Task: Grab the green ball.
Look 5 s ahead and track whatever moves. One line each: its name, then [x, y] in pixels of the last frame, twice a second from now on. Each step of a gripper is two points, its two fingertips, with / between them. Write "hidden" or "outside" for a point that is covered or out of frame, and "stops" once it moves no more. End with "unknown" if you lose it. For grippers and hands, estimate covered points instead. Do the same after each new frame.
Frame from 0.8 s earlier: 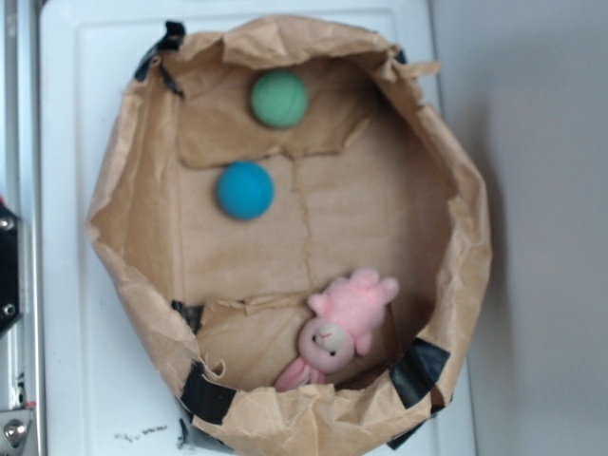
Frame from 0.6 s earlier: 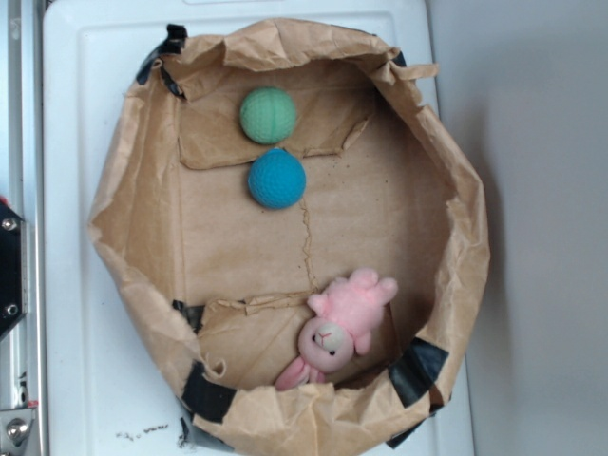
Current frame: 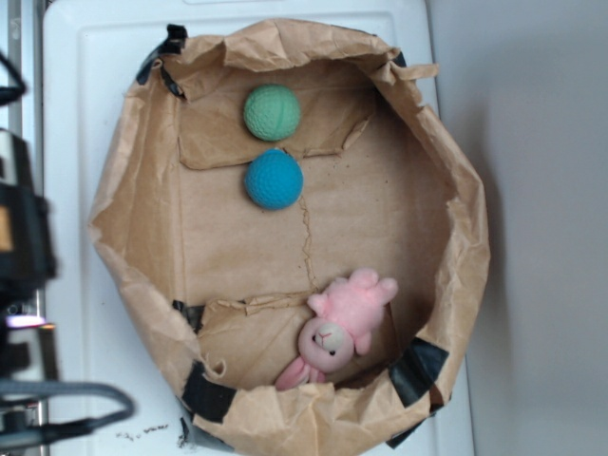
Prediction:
black robot gripper: outside outside [183, 225]/[272, 305] [217, 173]/[310, 249] [234, 162]/[325, 234] [276, 133]/[365, 195] [318, 105]/[404, 157] [323, 107]/[410, 159] [328, 109]/[416, 162] [269, 115]/[373, 168] [207, 127]/[328, 171]

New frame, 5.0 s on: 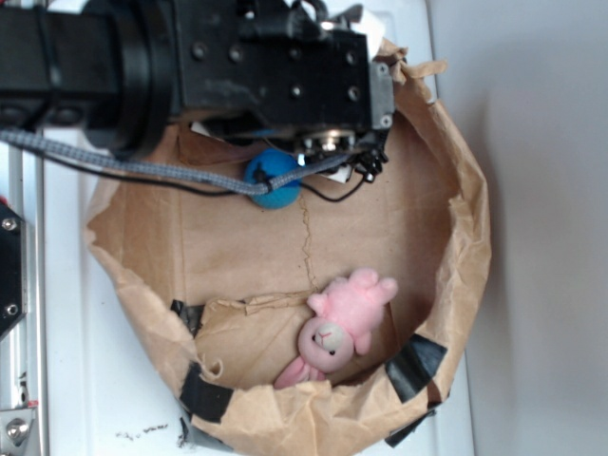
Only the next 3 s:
green ball: hidden [271, 111] [271, 111] hidden hidden hidden [294, 113]
black robot gripper: [207, 127]/[328, 171] [217, 110]/[328, 145] [220, 105]/[326, 140] [239, 106]/[314, 135] [251, 105]/[313, 131] [259, 104]/[316, 129] [264, 104]/[318, 128]

